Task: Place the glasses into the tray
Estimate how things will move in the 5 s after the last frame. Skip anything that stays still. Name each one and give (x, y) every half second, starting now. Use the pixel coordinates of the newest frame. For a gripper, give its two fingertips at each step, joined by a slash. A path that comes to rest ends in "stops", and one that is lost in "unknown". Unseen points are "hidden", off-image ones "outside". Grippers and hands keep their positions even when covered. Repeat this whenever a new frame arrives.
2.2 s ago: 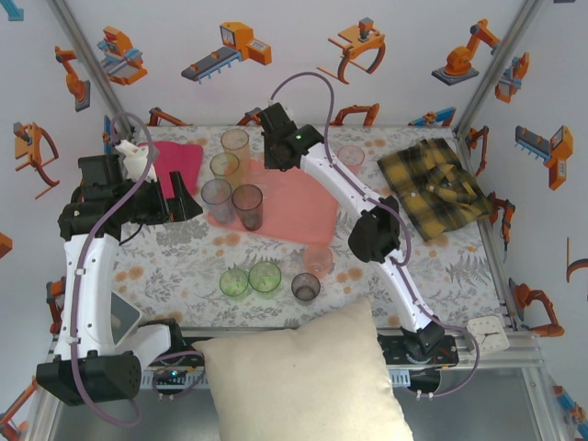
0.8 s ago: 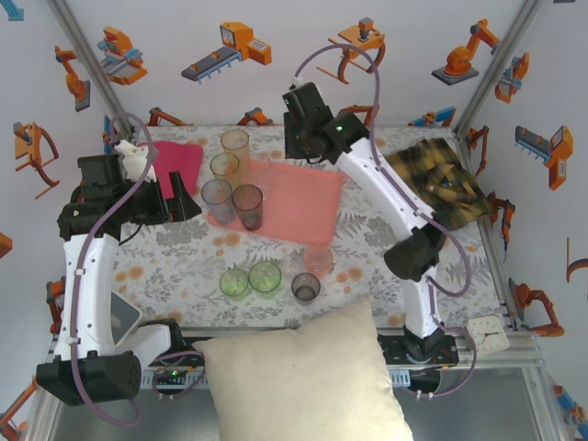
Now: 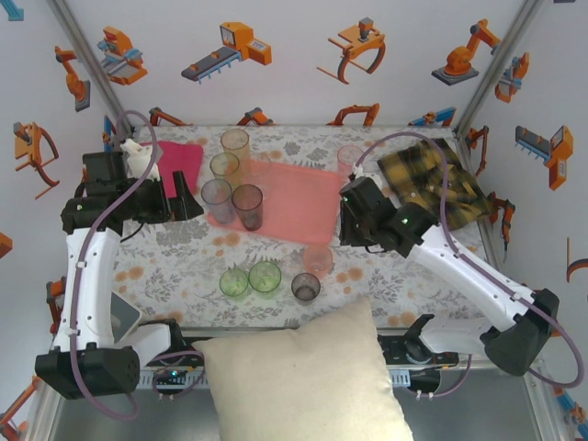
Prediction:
peach translucent glass: (318, 261) (318, 261) (318, 261) (318, 261) (318, 255) (318, 224) (314, 192) (297, 161) (291, 157) (286, 158) (281, 160)
robot's right gripper: (345, 221)/(359, 221) (329, 235)/(342, 236) (324, 242)/(336, 241) (330, 244)/(335, 244) (335, 243)/(336, 243) (337, 229)/(337, 229) (334, 172)/(334, 172) (313, 144)/(313, 144) (309, 141)/(309, 141) (302, 143)/(302, 143) (298, 147)/(298, 147)

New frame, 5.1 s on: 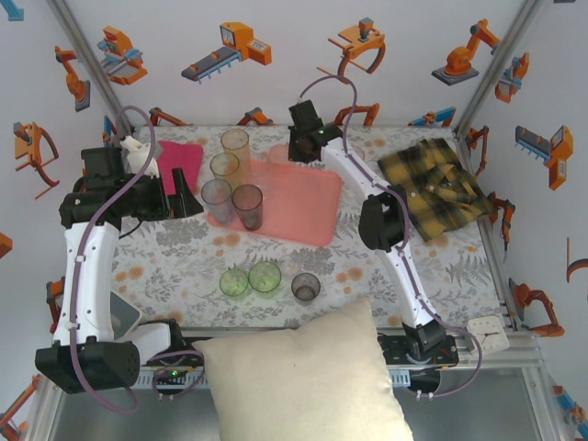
robot's left gripper: (164, 197)/(194, 194) (164, 197)/(195, 194) (165, 197)/(195, 194) (165, 197)/(195, 194) (164, 197)/(195, 194) (160, 197)/(192, 195) (200, 209)/(226, 223) (187, 213)/(217, 228) (160, 205)/(195, 210) (165, 206)/(199, 210) (171, 206)/(203, 210)
robot's right gripper: (297, 146)/(297, 147) (295, 148)/(296, 148) (291, 148)/(296, 149) (287, 143)/(296, 145) (284, 137)/(294, 140) (300, 139)/(310, 142) (326, 197)/(336, 197) (300, 246)/(311, 244) (274, 259)/(287, 255) (323, 205)/(337, 205) (349, 144)/(363, 148)

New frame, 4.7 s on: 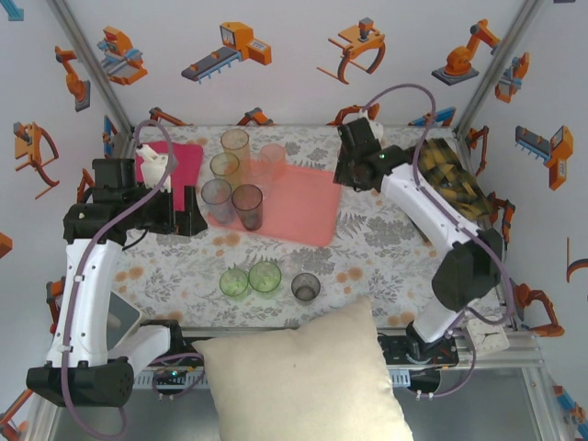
pink clear glass: hidden hidden (350, 163) (350, 163) (350, 163) (350, 164) (346, 166) (336, 168) (325, 171) (305, 190) (284, 209)
robot's right gripper: (347, 166)/(362, 169) (352, 141)/(366, 145) (363, 143)/(376, 147) (364, 152)/(375, 155) (369, 153)/(373, 154) (372, 154)/(372, 154) (374, 154)/(374, 154) (378, 143)/(378, 143) (346, 156)/(346, 156) (308, 188)/(308, 188) (294, 200)/(294, 200)

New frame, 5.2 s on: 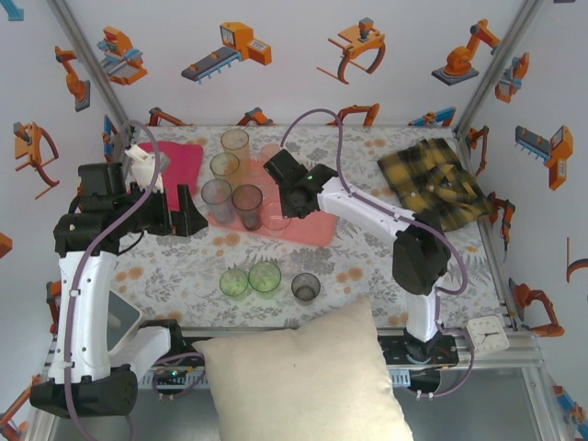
robot's right gripper: (294, 200)/(294, 200) (295, 203)/(295, 203) (300, 202)/(300, 202) (298, 202)/(302, 202) (297, 199)/(306, 198) (294, 213)/(303, 212) (275, 257)/(285, 254) (274, 263)/(284, 260) (276, 265)/(281, 263) (277, 263)/(277, 263) (279, 261)/(279, 261)

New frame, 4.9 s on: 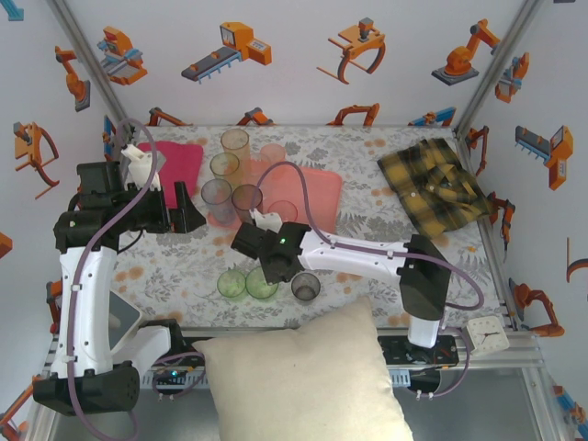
wide green glass: (262, 284) (262, 267) (265, 240) (300, 181) (300, 179) (294, 182) (292, 183) (293, 184) (292, 188) stops
robot's right gripper: (278, 261)/(278, 261) (277, 255)/(277, 255) (285, 214)/(285, 214) (321, 162)/(321, 162) (320, 164)/(320, 164) (313, 166)/(313, 166) (311, 168)/(311, 168) (312, 170)/(312, 170) (310, 174)/(311, 174) (304, 173)/(311, 173) (305, 170)/(315, 171)

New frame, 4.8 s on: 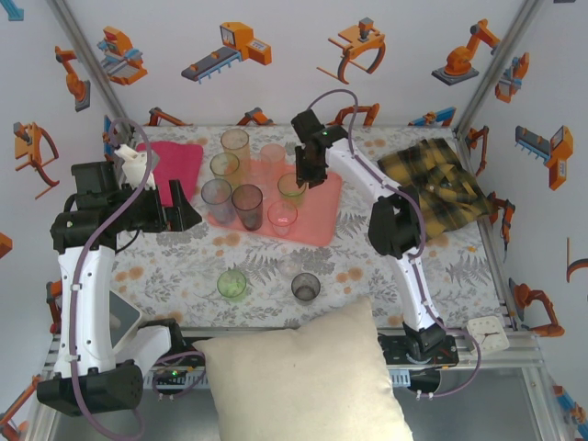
small smoky grey glass: (306, 289) (306, 289) (306, 289) (306, 289) (306, 289) (306, 287) (316, 281) (322, 223) (324, 173) (313, 158) (310, 157)
robot's right gripper: (303, 174)/(313, 174) (314, 165)/(325, 165) (319, 230)/(332, 227) (309, 260)/(320, 256) (313, 271)/(324, 267) (317, 269)/(319, 269) (330, 263)/(330, 263) (355, 208)/(355, 208) (338, 157)/(338, 157) (331, 144)/(331, 144) (325, 147)/(326, 147)

